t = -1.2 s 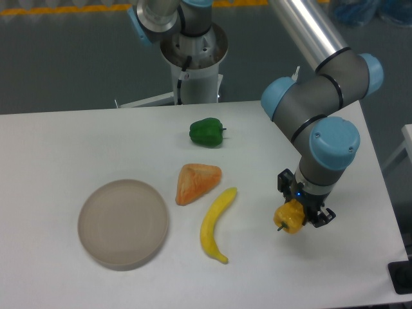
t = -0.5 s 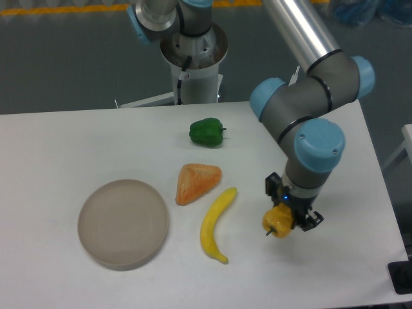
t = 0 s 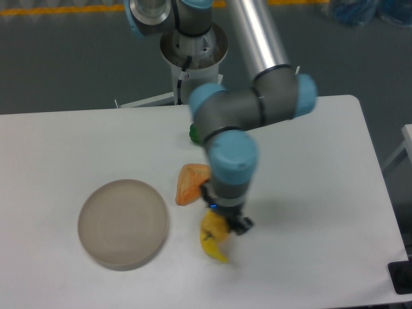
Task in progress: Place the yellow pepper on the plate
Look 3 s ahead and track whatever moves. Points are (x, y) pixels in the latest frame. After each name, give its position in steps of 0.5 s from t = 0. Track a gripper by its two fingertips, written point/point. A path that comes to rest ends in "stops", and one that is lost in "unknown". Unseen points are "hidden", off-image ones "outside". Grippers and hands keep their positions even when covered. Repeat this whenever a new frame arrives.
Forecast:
yellow pepper: (216, 226) (163, 222) (133, 219) stops
gripper: (230, 222)/(225, 217) (149, 223)/(145, 218) (145, 227)/(125, 201) (155, 225)/(135, 197) (232, 219)/(208, 191) (294, 204)/(272, 175) (305, 203)/(284, 174)

